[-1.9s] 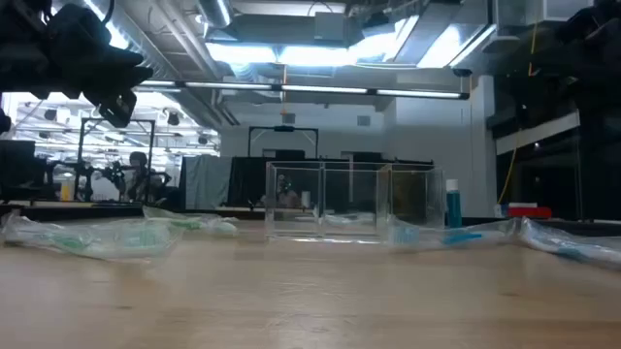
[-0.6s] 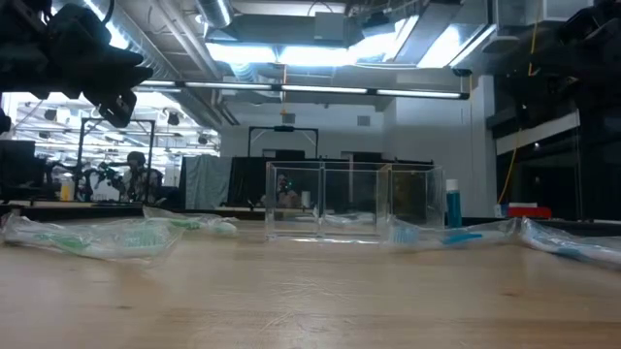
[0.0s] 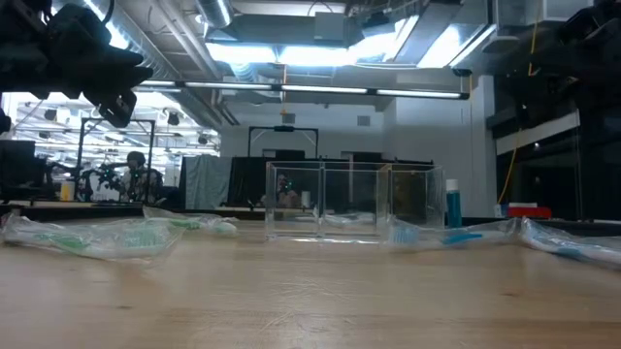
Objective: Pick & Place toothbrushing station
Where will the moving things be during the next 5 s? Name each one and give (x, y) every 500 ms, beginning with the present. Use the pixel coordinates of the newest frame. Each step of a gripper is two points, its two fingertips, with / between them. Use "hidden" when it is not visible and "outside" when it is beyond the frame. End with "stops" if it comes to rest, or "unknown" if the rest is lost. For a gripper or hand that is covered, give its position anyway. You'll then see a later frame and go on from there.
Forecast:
robot's left gripper: (149, 72)/(141, 61) (150, 72)/(141, 61) (150, 72)/(141, 61) (165, 32)/(160, 19) outside outside outside (300, 25)/(300, 18) (321, 29)/(322, 20) (312, 17)/(314, 9) (309, 21)/(312, 13)
robot's right gripper: (534, 56)/(502, 82) (514, 36)/(494, 75) outside/(497, 27) outside outside outside (488, 20)/(504, 38) outside/(464, 3) outside (450, 32)/(468, 37) (443, 48)/(459, 55)

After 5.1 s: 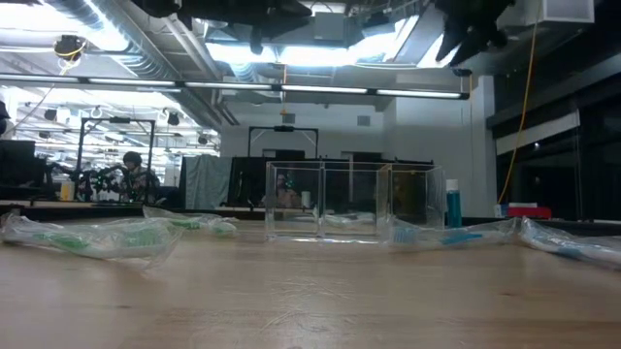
small blue mouthwash bottle: (453, 205) (453, 205) (453, 205) (453, 205) (453, 205) (453, 205) (453, 205) (453, 205) (453, 205) (454, 205) (472, 216)
robot's left gripper: (309, 21)/(311, 14) (288, 58)/(293, 54) (283, 57)/(289, 51) (247, 70)/(252, 69) (218, 81)/(223, 75) (223, 73)/(228, 64) (228, 64)/(233, 53) stops
robot's right gripper: (440, 70)/(452, 75) (470, 138)/(474, 137) (454, 125)/(448, 127) (461, 130)/(449, 132) (469, 159)/(457, 161) (457, 167)/(448, 167) (458, 168)/(450, 170) (460, 181)/(452, 183) (459, 185)/(452, 186) stops

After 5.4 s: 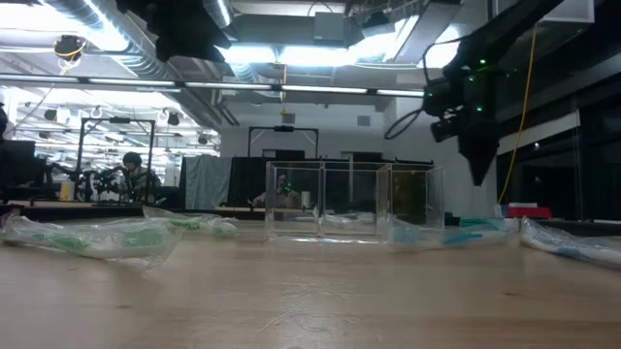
small blue mouthwash bottle: (486, 225) (486, 225) (486, 225) (486, 225) (484, 225) (474, 226) (470, 226) (468, 226) (465, 226) (464, 226) hidden
robot's left gripper: (226, 60)/(231, 47) (226, 55)/(230, 40) (233, 45)/(237, 29) (240, 43)/(244, 26) (243, 25)/(246, 5) (241, 19)/outside (241, 19)/outside (241, 18)/outside (241, 16)/outside (241, 10)/outside (241, 8)/outside
robot's right gripper: (486, 186)/(485, 188) (519, 215)/(515, 213) (516, 223)/(510, 220) (513, 225)/(508, 222) (512, 225)/(508, 222) (502, 219)/(501, 223) (503, 220)/(501, 224) (479, 219)/(489, 226) (479, 235)/(495, 240) (472, 239)/(495, 242) (483, 241)/(494, 242)

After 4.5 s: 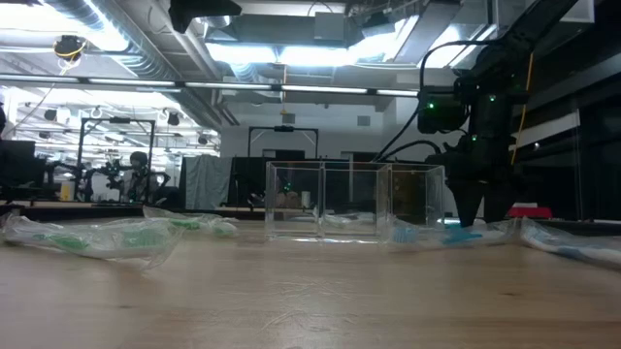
robot's left gripper: (241, 10)/outside (241, 8)/outside (235, 1)/outside outside outside outside outside outside outside outside outside
robot's right gripper: (472, 239)/(495, 242) (483, 241)/(494, 242) (423, 65)/(430, 79) outside outside outside outside outside outside outside outside

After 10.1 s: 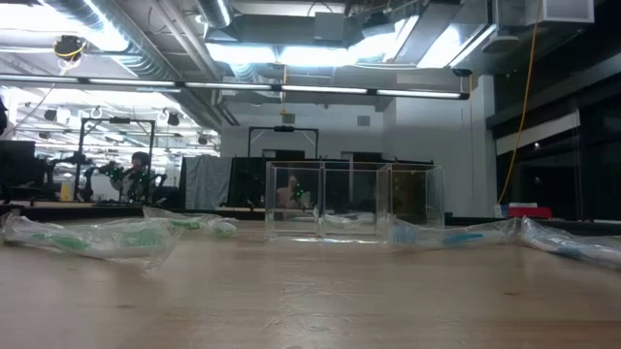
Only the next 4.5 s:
small blue mouthwash bottle: hidden hidden hidden (301, 1) (354, 43) (373, 101) (367, 126) (346, 110) (345, 109) (348, 130)
robot's left gripper: outside outside outside outside (164, 6)/outside (146, 26)/(142, 13) (129, 69)/(123, 54) (129, 74)/(125, 59) stops
robot's right gripper: outside outside outside outside (370, 16)/(368, 28) (385, 74)/(382, 85) (375, 98)/(372, 105) (359, 78)/(355, 87) (353, 82)/(348, 90) (351, 110)/(347, 117)

